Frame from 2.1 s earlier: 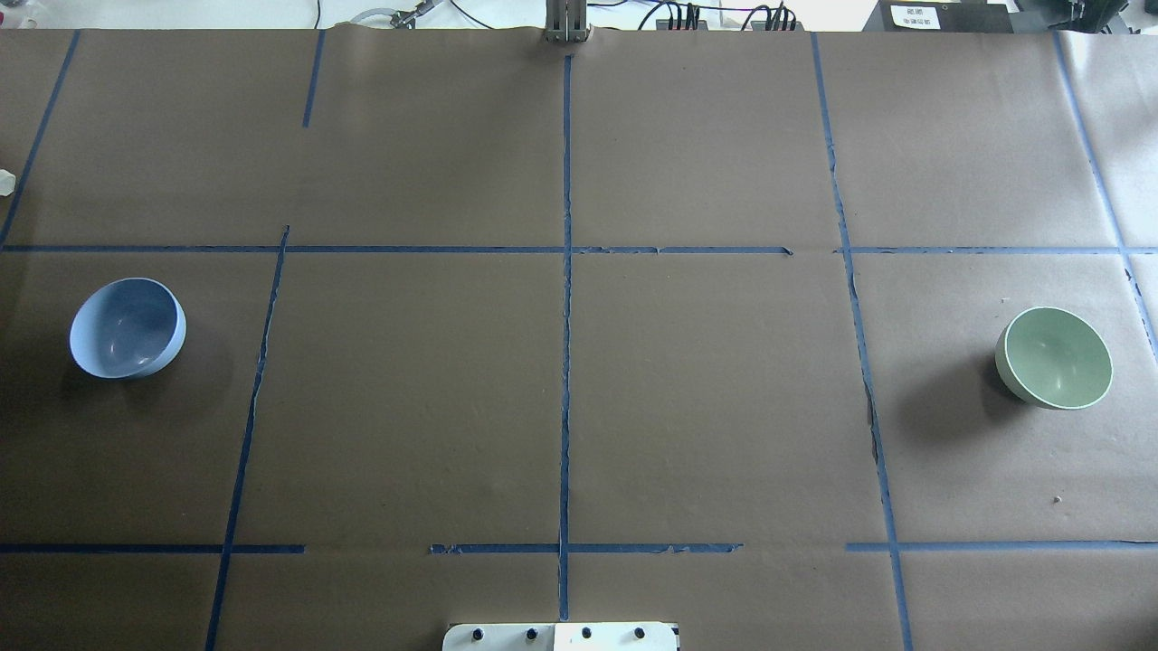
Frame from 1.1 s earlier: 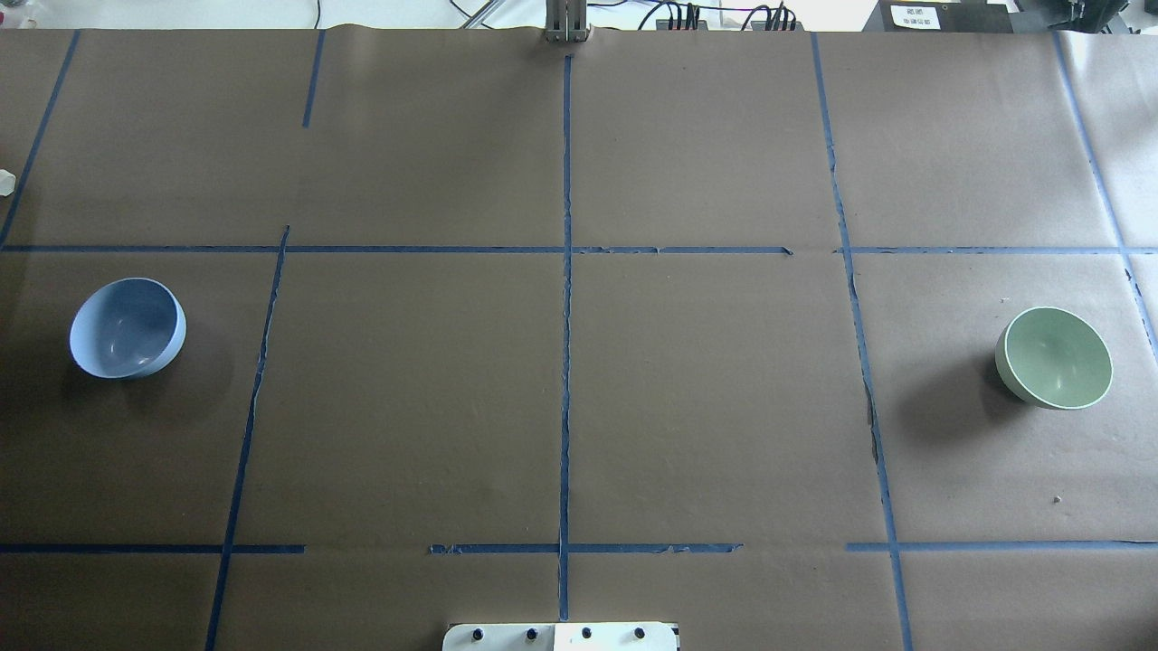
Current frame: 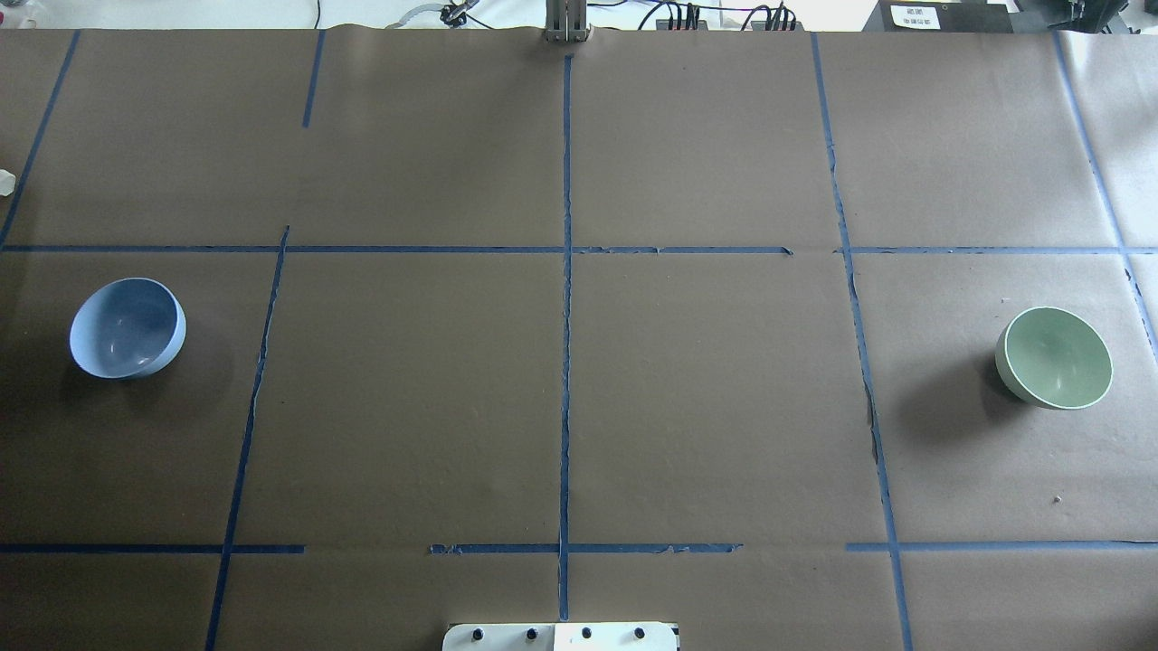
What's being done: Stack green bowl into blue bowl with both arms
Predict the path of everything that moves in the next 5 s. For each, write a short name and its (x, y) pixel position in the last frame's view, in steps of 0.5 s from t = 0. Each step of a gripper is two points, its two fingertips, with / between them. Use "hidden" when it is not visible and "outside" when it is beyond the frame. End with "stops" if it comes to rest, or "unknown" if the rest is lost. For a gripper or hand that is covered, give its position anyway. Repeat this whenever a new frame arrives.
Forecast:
blue bowl: (128, 327) (128, 327) (128, 327) (131, 327) (243, 315) (426, 295) (550, 286) (559, 299) stops
robot's left gripper: outside outside (22, 320)/(86, 315) (75, 326)/(120, 323) (195, 285)/(198, 285) (413, 283)/(416, 282) (513, 306)/(517, 305) (518, 314)/(523, 313) (479, 284)/(530, 266) (435, 258)/(497, 232) (431, 258)/(493, 233)
robot's right gripper: outside outside outside outside outside outside outside outside (1147, 300)/outside (1091, 348)/(1144, 338) (1049, 365)/(1096, 359)

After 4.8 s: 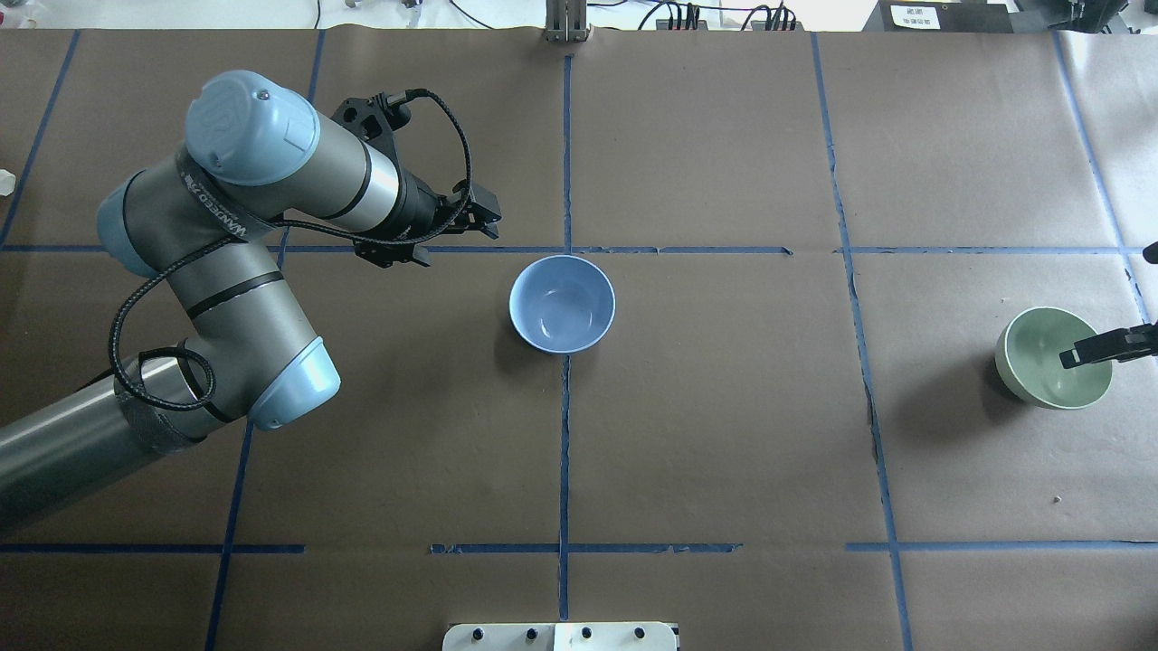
green bowl: (1053, 358) (1037, 358) (975, 332) (824, 314) (642, 300) (550, 291) (557, 295) stops
robot's left gripper: (432, 258)/(494, 233) (431, 258)/(493, 232) (400, 239)/(463, 210) (323, 213)/(385, 177) (315, 211)/(376, 174) (316, 214)/(378, 177) (315, 214)/(377, 177) (283, 232)/(345, 199) (104, 260)/(168, 252) outside outside
robot's right gripper: (1057, 360)/(1108, 354) (1044, 364)/(1066, 361) (956, 323)/(958, 323) (691, 317)/(694, 318) (588, 329)/(592, 330) (587, 317)/(590, 318) (584, 313)/(606, 325) (632, 270)/(692, 306) (885, 201)/(947, 224) outside outside

